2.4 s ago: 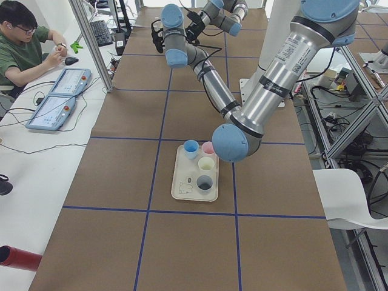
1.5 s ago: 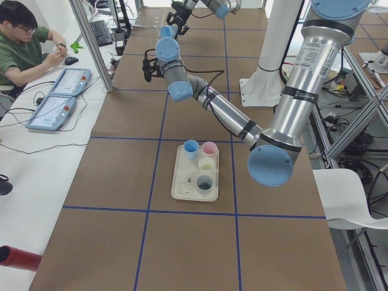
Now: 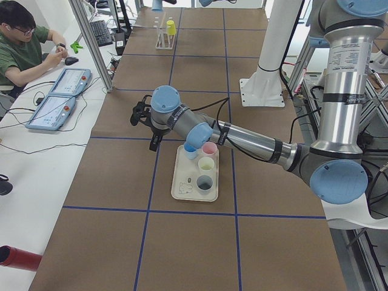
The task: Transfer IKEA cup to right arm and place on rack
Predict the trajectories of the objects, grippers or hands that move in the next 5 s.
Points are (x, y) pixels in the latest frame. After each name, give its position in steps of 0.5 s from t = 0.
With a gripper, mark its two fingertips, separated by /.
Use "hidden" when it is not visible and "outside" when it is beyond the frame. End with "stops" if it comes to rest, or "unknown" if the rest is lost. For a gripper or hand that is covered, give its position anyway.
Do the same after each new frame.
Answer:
pale blue cup: (157, 5) (155, 3) (154, 4) (153, 9) (153, 14) (153, 17) (154, 18) (154, 19) (156, 23) stops
robot's right gripper: (158, 2)/outside outside (149, 1)/(142, 3) (150, 5)/(143, 7) (151, 8)/(145, 10) (153, 8)/(146, 10) (153, 9)/(147, 12) (153, 10)/(147, 12) (155, 9)/(146, 13) stops

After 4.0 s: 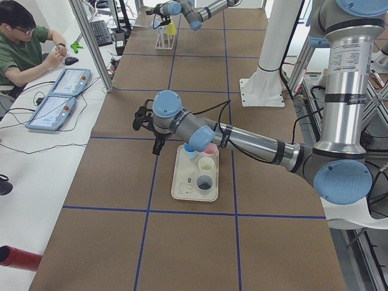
robot's left gripper: (158, 150)/(165, 132) (158, 150)/(165, 132) (158, 151)/(165, 133) (156, 152)/(163, 134) (156, 151)/(164, 133) (160, 150)/(168, 132) (172, 155)/(178, 140) (182, 160)/(187, 145) (187, 159)/(191, 145) (189, 156)/(191, 150) (191, 155)/(192, 153)
robot's right gripper: (155, 9)/(146, 13) (155, 9)/(146, 13) (154, 10)/(144, 11) (155, 13)/(145, 9) (160, 19)/(150, 11) (164, 25)/(156, 15) (167, 26)/(160, 19) (171, 28)/(164, 21) stops

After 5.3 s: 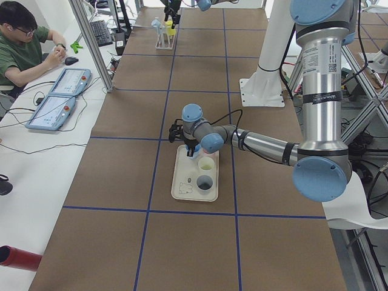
blue cup: (193, 149) (185, 135) (178, 115) (174, 85) hidden hidden hidden hidden hidden hidden hidden
robot's left gripper: (192, 154)/(192, 154) (185, 145)/(185, 144) (179, 123)/(179, 123) (176, 95)/(176, 95) (178, 66)/(177, 66) (178, 53)/(178, 53) (180, 48)/(180, 48) (183, 47)/(182, 47) (184, 47)/(184, 47) stops
robot's right gripper: (172, 30)/(166, 23) (171, 30)/(164, 23) (168, 31)/(160, 25) (168, 38)/(158, 31) (171, 46)/(160, 39) (179, 52)/(167, 45) (185, 55)/(173, 47) (188, 55)/(175, 47) stops

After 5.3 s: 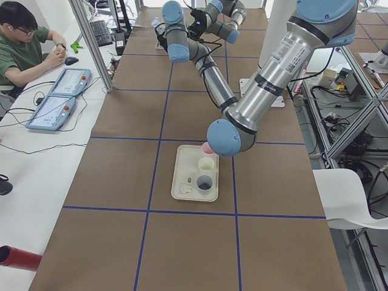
blue cup: hidden hidden hidden hidden hidden (174, 44) (169, 38) (163, 28) (156, 19) (152, 14) (149, 10)
robot's left gripper: (187, 47)/(187, 47) (187, 47)/(187, 47) (187, 45)/(187, 44) (188, 47)/(179, 33) (182, 50)/(173, 34) (175, 69)/(169, 52) (166, 94)/(163, 77) (156, 121)/(159, 104) (160, 131)/(164, 113) (165, 133)/(169, 115) (165, 133)/(169, 115)
robot's right gripper: (187, 53)/(175, 45) (185, 53)/(175, 46) (184, 53)/(175, 46) (184, 54)/(175, 47) (184, 54)/(175, 47) (176, 56)/(169, 48) (168, 50)/(161, 42) (163, 35)/(156, 28) (158, 21)/(150, 16) (151, 9)/(144, 8) (149, 7)/(142, 8)

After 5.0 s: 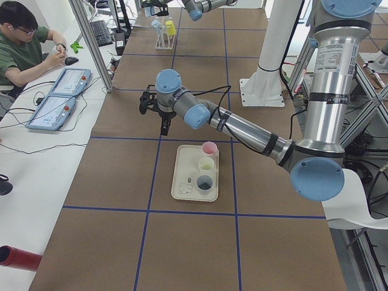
blue cup: (149, 10) (149, 14) (150, 17) (151, 19) (152, 21) (152, 22) (152, 23) (153, 24) (154, 25) (154, 27) (155, 30)
robot's right gripper: (149, 7)/(142, 8) (149, 10)/(142, 11) (148, 12)/(142, 13) (150, 13)/(143, 15) (151, 15)/(145, 16) (152, 16)/(146, 18) (152, 17)/(146, 20) (152, 18)/(146, 20) (153, 19)/(147, 21) stops

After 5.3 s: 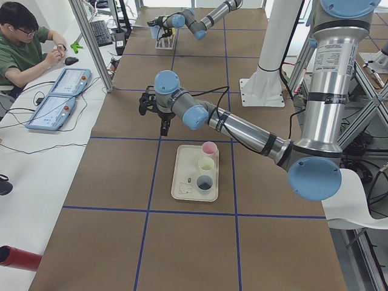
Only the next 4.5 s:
robot's left gripper: (165, 133)/(169, 116) (165, 133)/(169, 116) (165, 133)/(169, 116) (165, 134)/(168, 116) (161, 138)/(166, 122) (171, 160)/(177, 144) (185, 185)/(191, 168) (191, 197)/(197, 180) (196, 199)/(201, 182) (200, 192)/(201, 189)
robot's right gripper: (154, 21)/(148, 24) (154, 20)/(146, 23) (153, 17)/(144, 16) (160, 24)/(150, 16) (164, 30)/(156, 19) (173, 38)/(166, 30) (177, 41)/(170, 34) stops

